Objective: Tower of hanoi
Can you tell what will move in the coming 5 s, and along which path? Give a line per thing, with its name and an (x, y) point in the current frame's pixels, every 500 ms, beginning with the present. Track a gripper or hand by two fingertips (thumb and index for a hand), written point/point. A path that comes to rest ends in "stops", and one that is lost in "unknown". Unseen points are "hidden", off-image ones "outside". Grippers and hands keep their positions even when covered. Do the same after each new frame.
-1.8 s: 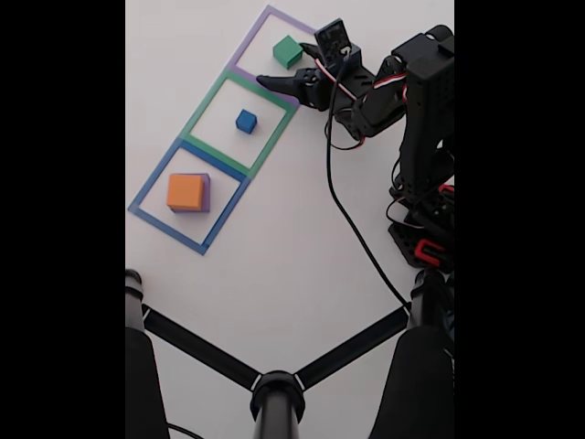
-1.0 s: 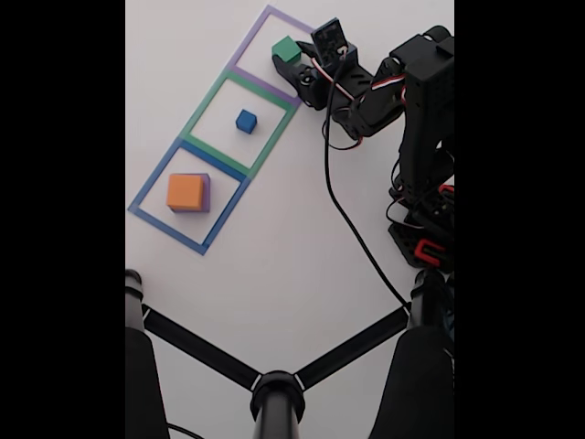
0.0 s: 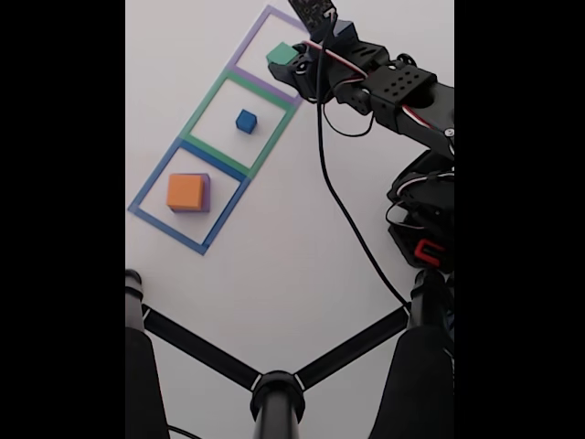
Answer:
green cube: (282, 59) (274, 72) (279, 104) (278, 136) (233, 159) (201, 171) (188, 176) (186, 181) (186, 185) stops
black robot gripper: (294, 48)/(270, 67) (286, 62)/(264, 86) (290, 93)/(271, 122) (286, 120)/(270, 155) (235, 142)/(224, 176) (201, 154)/(191, 187) (187, 160)/(179, 192) (184, 165)/(177, 196) (182, 167)/(176, 200) (179, 166)/(172, 204) (181, 150)/(175, 186)

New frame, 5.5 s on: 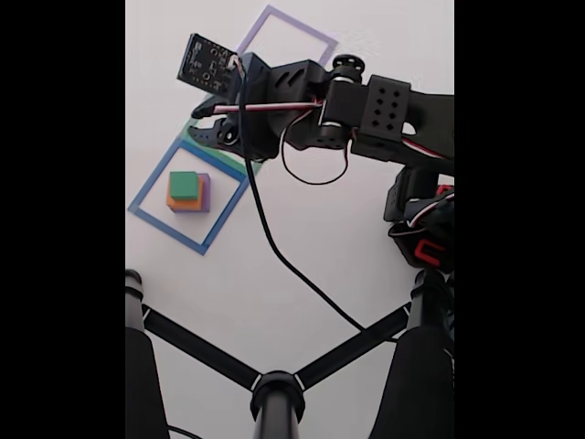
black robot gripper: (192, 114)/(189, 131) (264, 80)/(258, 91) (289, 78)/(270, 105) (287, 82)/(260, 124) (276, 85)/(246, 136) (271, 89)/(240, 145) (269, 97)/(239, 150) (257, 105)/(230, 156) (249, 109)/(226, 151) (247, 110)/(232, 135) (250, 109)/(237, 126)

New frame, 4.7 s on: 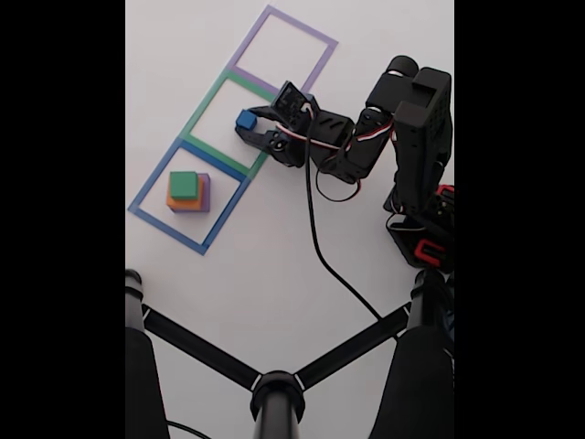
small blue cube: (247, 121) (249, 118) (234, 97) (261, 94) (273, 132) (236, 153) (209, 166) (197, 169) (191, 171) (188, 173) (187, 176)
black robot gripper: (248, 110)/(236, 128) (251, 108)/(239, 125) (237, 87)/(223, 107) (262, 86)/(252, 110) (276, 118)/(266, 148) (236, 139)/(228, 168) (208, 151)/(201, 181) (195, 156)/(188, 183) (188, 158)/(182, 183) (185, 161)/(179, 185) (183, 164)/(178, 188)

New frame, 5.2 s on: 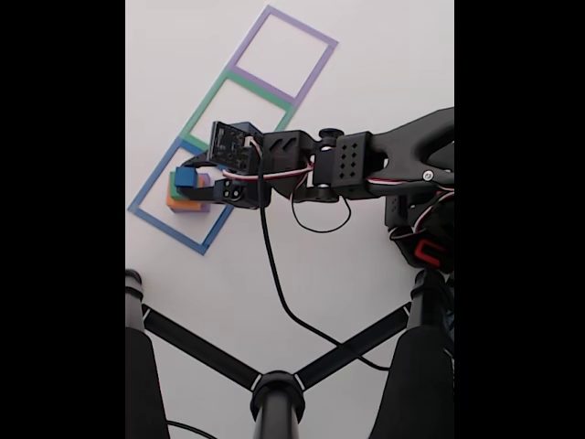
black robot gripper: (182, 165)/(177, 189) (179, 168)/(174, 193) (181, 169)/(176, 194) (180, 167)/(175, 194) (179, 166)/(174, 197) (172, 162)/(165, 203) (155, 149)/(148, 196) (173, 119)/(168, 146) (206, 100)/(202, 113) (232, 89)/(226, 101) (257, 89)/(250, 97)

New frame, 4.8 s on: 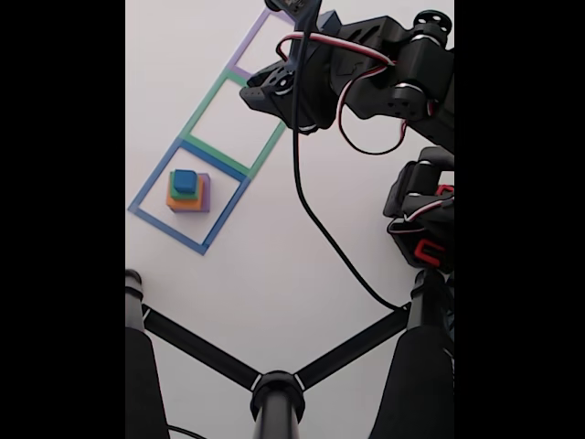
black robot gripper: (248, 83)/(240, 93) (270, 98)/(266, 102) (284, 105)/(281, 106) (295, 108)/(292, 109) (303, 116)/(300, 119) (308, 121)/(305, 125) stops

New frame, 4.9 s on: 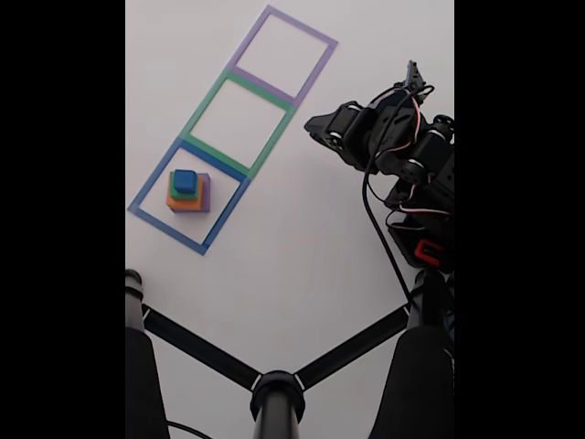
human hand: outside outside outside outside outside outside outside outside outside (224, 184)/(155, 185) (207, 185)/(167, 190)

